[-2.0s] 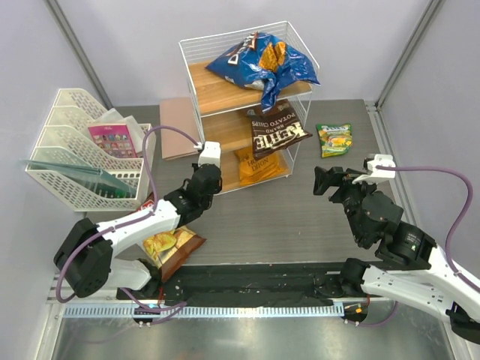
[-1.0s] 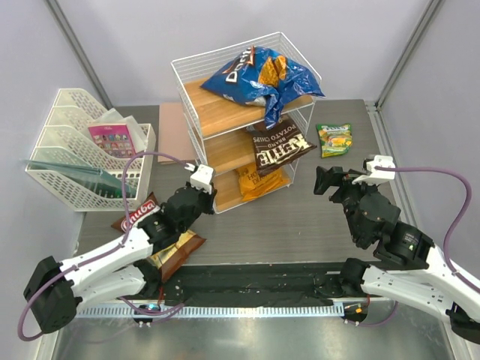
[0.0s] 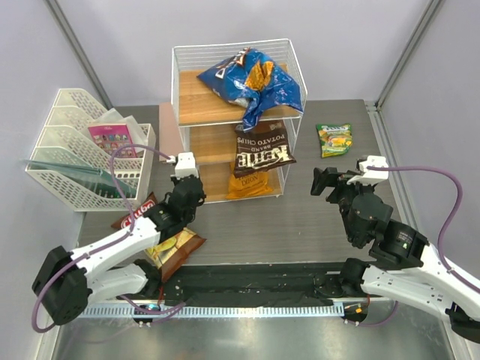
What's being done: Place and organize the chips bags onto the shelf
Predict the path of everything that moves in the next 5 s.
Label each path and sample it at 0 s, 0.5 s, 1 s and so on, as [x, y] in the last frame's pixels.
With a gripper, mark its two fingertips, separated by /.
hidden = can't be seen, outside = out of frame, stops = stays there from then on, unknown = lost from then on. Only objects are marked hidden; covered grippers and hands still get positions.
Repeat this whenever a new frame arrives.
white wire shelf with wooden tiers: [236, 119] [251, 112] [265, 108] [273, 116] [276, 130] [278, 120] [276, 114] [261, 126] [266, 128] [265, 129] [261, 130]
blue Doritos bag: [253, 83] [269, 74] [286, 67] [301, 72] [302, 89] [300, 81] [295, 79] [279, 100] [281, 103] [278, 105] [271, 110]
brown Kettle chips bag: [263, 146] [280, 137] [299, 129] [317, 129] [322, 145] [311, 141] [298, 142] [280, 162] [279, 167] [273, 167] [265, 172]
orange Honey Dijon chips bag: [249, 178] [262, 170] [276, 164] [290, 168] [291, 184] [287, 176] [279, 173] [264, 189] [264, 191] [259, 193] [253, 196]
robot's left gripper: [196, 179]/[197, 179] [217, 172]/[218, 172] [242, 183]/[242, 184] [279, 199]/[280, 199] [271, 220]/[271, 220] [229, 185]/[230, 185] [231, 178]/[232, 178] [210, 176]/[210, 176] [210, 188]/[211, 188] [204, 204]/[206, 204] [202, 211]/[216, 210]
robot's right gripper: [315, 168]/[346, 170] [313, 169]/[344, 171] [313, 169]/[344, 171] [317, 168]/[348, 170] [317, 167]/[348, 170] [314, 167]/[345, 170] [315, 167]/[347, 170] [315, 167]/[346, 170] [314, 167]/[345, 170] [313, 163]/[344, 166] [314, 159]/[344, 164]

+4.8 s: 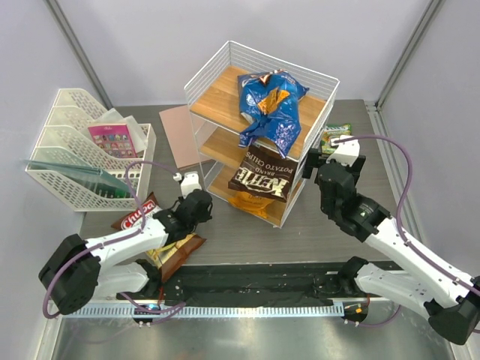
white wire shelf with wooden tiers: [260, 130] [262, 130] [262, 130] [262, 130] [262, 130] [262, 130] [269, 124] [266, 124] stops
blue Doritos bag: [271, 110] [272, 110] [272, 110] [272, 109] [273, 108] [274, 107] [288, 95] [286, 94] stops
brown Kettle chips bag: [265, 172] [265, 172] [265, 172] [266, 170] [268, 165] [271, 161] [288, 148] [286, 149] [283, 151] stops
orange Honey Dijon chips bag: [253, 196] [253, 196] [253, 196] [255, 196] [257, 196] [260, 196] [275, 185] [271, 184] [266, 184] stops
robot's left gripper: [203, 208]/[206, 207] [208, 214]/[224, 214] [245, 219]/[262, 227] [277, 213]/[293, 224] [288, 210]/[301, 219] [294, 197]/[308, 205] [310, 186]/[324, 195] [296, 206]/[313, 218] [294, 198]/[314, 211] [218, 200]/[243, 204] [165, 218]/[191, 209]
robot's right gripper: [313, 158]/[343, 163] [326, 163]/[355, 170] [331, 170]/[360, 178] [335, 170]/[365, 177] [335, 170]/[366, 177] [336, 171]/[367, 177] [336, 172]/[367, 178] [340, 175]/[371, 182] [341, 179]/[371, 185] [333, 182]/[363, 186] [313, 186]/[340, 184]

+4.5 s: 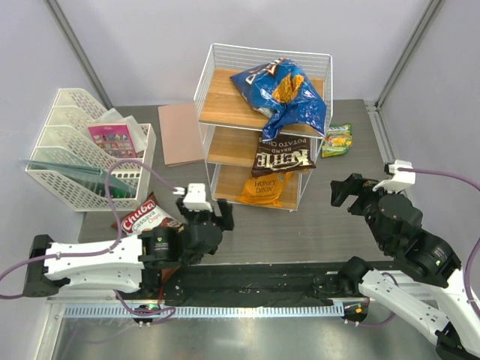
Chuba cassava chips bag: [158, 236] [158, 236] [158, 236] [161, 234] [172, 231] [188, 233] [188, 236] [195, 242] [201, 243] [205, 242] [206, 239]
robot's left gripper: [205, 203]/[231, 204] [162, 220]/[187, 209] [151, 230]/[172, 213] [154, 234]/[175, 221] [169, 228]/[191, 219] [184, 236]/[211, 226] [178, 241]/[204, 230] [179, 253]/[205, 244] [197, 243]/[225, 234] [186, 243]/[213, 231] [171, 252]/[198, 241]
robot's right gripper: [332, 181]/[361, 185] [314, 187]/[341, 184] [315, 184]/[343, 181] [319, 183]/[349, 180] [320, 183]/[350, 180] [313, 184]/[341, 181] [312, 184]/[341, 181] [310, 184]/[338, 181] [309, 186]/[336, 182] [305, 203]/[327, 194] [297, 225]/[314, 211]

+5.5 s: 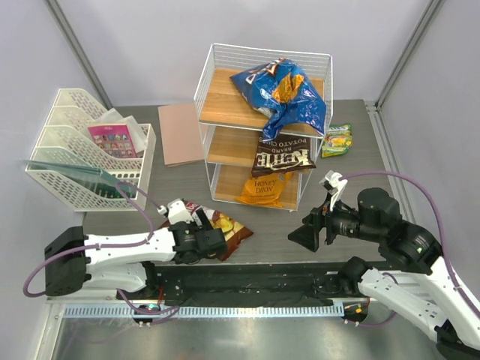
Chuba cassava chips bag: [208, 229] [214, 222] [214, 223] [214, 223] [214, 223] [212, 223] [210, 223] [212, 222] [211, 224] stops
robot's left gripper: [181, 241]/[205, 228] [189, 232]/[213, 220] [184, 240]/[196, 235] [180, 246]/[205, 235] [180, 246]/[204, 234] [182, 244]/[205, 232] [186, 228]/[213, 219] [200, 226]/[224, 222] [200, 250]/[215, 249] [181, 252]/[198, 249] [180, 252]/[206, 247]
robot's right gripper: [288, 235]/[301, 221] [276, 246]/[288, 233] [249, 261]/[265, 245] [244, 252]/[263, 241] [239, 246]/[260, 236] [245, 238]/[266, 234] [245, 228]/[268, 224] [253, 220]/[276, 217] [250, 230]/[273, 223] [235, 224]/[257, 213] [230, 229]/[249, 218]

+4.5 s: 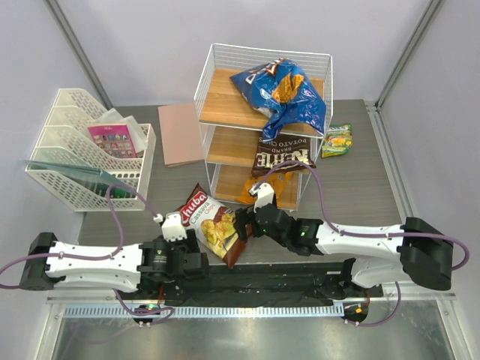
Chuba cassava chips bag: [211, 224] [209, 226] [204, 228] [199, 230] [199, 231] [204, 231] [206, 230] [206, 228] [206, 229] [207, 233] [203, 232]
robot's left gripper: [181, 252]/[198, 249] [180, 252]/[206, 247] [183, 254]/[209, 249] [181, 255]/[204, 249] [174, 258]/[198, 252] [172, 257]/[196, 249] stops
robot's right gripper: [235, 224]/[257, 213] [230, 229]/[249, 218] [220, 259]/[236, 247] [226, 236]/[245, 227] [205, 237]/[221, 227] [222, 256]/[230, 249] [234, 252]/[253, 240] [231, 233]/[251, 222] [232, 259]/[246, 248] [229, 236]/[249, 226] [213, 240]/[229, 230]

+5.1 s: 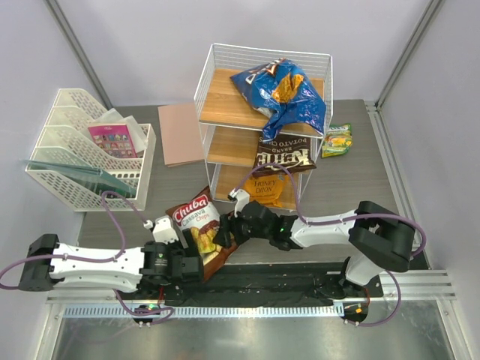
Chuba cassava chips bag: [203, 232] [220, 238] [237, 225] [228, 206] [224, 207] [221, 213] [220, 215] [219, 218] [217, 220] [211, 215] [207, 211]
robot's left gripper: [170, 255]/[194, 247] [173, 255]/[199, 249] [190, 252]/[215, 246] [195, 249]/[218, 242] [194, 242]/[217, 236] [198, 237]/[220, 231] [201, 236]/[223, 229] [199, 230]/[219, 224] [205, 227]/[212, 225] [196, 217]/[205, 215] [198, 213]/[207, 212]
robot's right gripper: [214, 240]/[227, 233] [231, 243]/[231, 243] [248, 233]/[248, 233] [230, 216]/[230, 216] [226, 218]/[226, 218] [221, 224]/[221, 224] [222, 225]/[222, 225] [220, 233]/[220, 233] [219, 241]/[219, 241] [230, 235]/[233, 235] [260, 230]/[265, 230]

